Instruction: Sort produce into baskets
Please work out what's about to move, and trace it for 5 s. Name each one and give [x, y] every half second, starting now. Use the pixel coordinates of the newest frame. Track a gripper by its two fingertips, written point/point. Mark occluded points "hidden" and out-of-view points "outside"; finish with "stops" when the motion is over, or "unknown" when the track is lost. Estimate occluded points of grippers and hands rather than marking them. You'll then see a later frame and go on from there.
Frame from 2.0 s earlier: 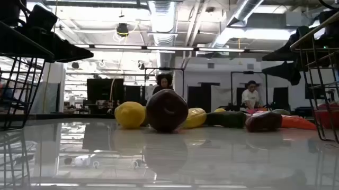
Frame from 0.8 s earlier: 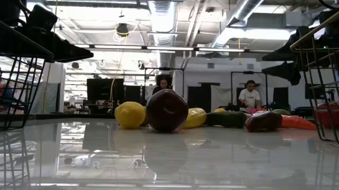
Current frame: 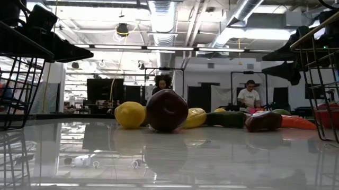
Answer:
reddish-brown long vegetable: hidden hidden hidden hidden hidden hidden hidden hidden [236, 76] [317, 8] hidden
robot's left gripper: [93, 56]/[90, 55] [92, 60]/[89, 48] [92, 61]/[90, 48] [93, 31]/[87, 15] [98, 29]/[97, 15] [111, 25]/[113, 15] [121, 14]/[124, 1] [117, 18]/[122, 8] [118, 15]/[122, 4] [119, 14]/[122, 2] [120, 8]/outside
robot's right gripper: [261, 60]/[261, 73] [261, 60]/[261, 73] [260, 61]/[262, 73] [260, 44]/[260, 58] [239, 57]/[239, 69] [234, 98]/[238, 100] [234, 119]/[238, 118] [231, 124]/[235, 123] [230, 80]/[231, 84] outside/[326, 9] outside

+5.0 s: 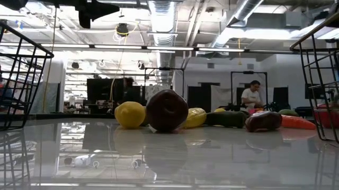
orange carrot: [284, 121] [284, 121] [284, 121] [283, 120] [280, 119] [274, 115] [270, 80] [310, 57] [336, 104] [335, 112] [334, 120]
robot's right gripper: outside [286, 49]/[283, 57] [281, 104]/[287, 102] [284, 121]/[290, 118] [283, 130]/[288, 124] [279, 127]/[282, 123] [258, 84]/[259, 86] outside outside [284, 38]/[278, 46] [222, 97]/[225, 95]

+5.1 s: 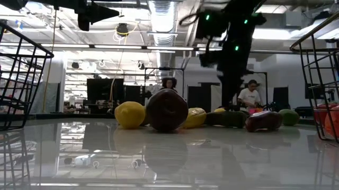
dark green cucumber: [225, 119] [227, 116] [234, 101] [266, 28] hidden hidden hidden hidden hidden hidden hidden
purple sweet potato: [264, 121] [264, 121] [264, 121] [264, 121] [264, 121] [264, 121] [264, 121] [265, 115] [271, 81] [278, 48] [283, 22]
robot's right gripper: [223, 108]/[225, 105] [223, 122]/[224, 120] [230, 105]/[230, 105] [293, 3]/[284, 21] outside [282, 59]/[273, 63] [285, 95]/[266, 92] [289, 120]/[266, 115] [280, 122]/[265, 119] [269, 79]/[258, 78] outside/[327, 21]

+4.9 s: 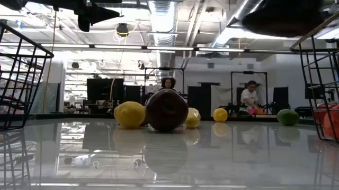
orange-yellow lemon: [127, 114] [127, 114] [127, 114] [127, 114] [127, 114] [127, 114] [120, 114] [106, 113] stops
robot's left gripper: [120, 14]/[122, 1] [120, 14]/[122, 2] [122, 15]/[124, 2] [149, 42]/[155, 32] [133, 95]/[142, 91] [123, 103]/[140, 101] [120, 113]/[135, 114] [122, 116]/[127, 115] [122, 94]/[125, 94] [120, 92]/[108, 95] [122, 94]/[101, 100]
robot's right gripper: [321, 17]/[303, 30] outside outside [286, 5]/[284, 14] [255, 10]/[256, 14] [252, 13]/[253, 15] [252, 12]/[253, 15] [252, 13]/[253, 15] [253, 14]/[254, 17] stops

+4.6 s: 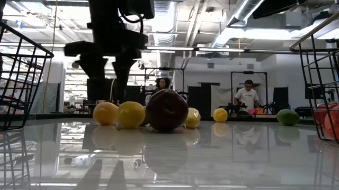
orange-yellow lemon: [106, 113] [106, 113] [106, 113] [106, 113] [117, 85] hidden hidden hidden hidden hidden hidden
robot's left gripper: [123, 90]/[104, 95] [120, 94]/[102, 98] [109, 108]/[105, 113] [114, 112]/[109, 116] [117, 104]/[113, 105] [106, 33]/[102, 18] [14, 2]/outside outside [80, 11]/outside [135, 69]/[140, 67] [165, 73]/[163, 72]

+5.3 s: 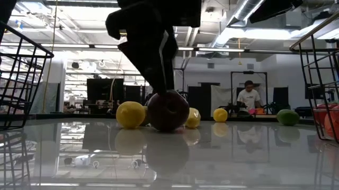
dark red apple: [168, 110] [168, 110] [172, 110] [180, 107] [130, 28] [25, 2] hidden hidden hidden hidden hidden
yellow lemon: [130, 115] [130, 115] [130, 115] [130, 115] [130, 115] [130, 115] [130, 115] [130, 115] [130, 115] [128, 115] [122, 114]
robot's left gripper: [171, 91]/[163, 95] [173, 95]/[153, 107] [176, 106]/[159, 120] [180, 102]/[170, 113] [131, 27]/[124, 2] outside outside [43, 21]/outside [123, 66]/[130, 61] [121, 102]/[138, 104] [117, 112]/[129, 115]

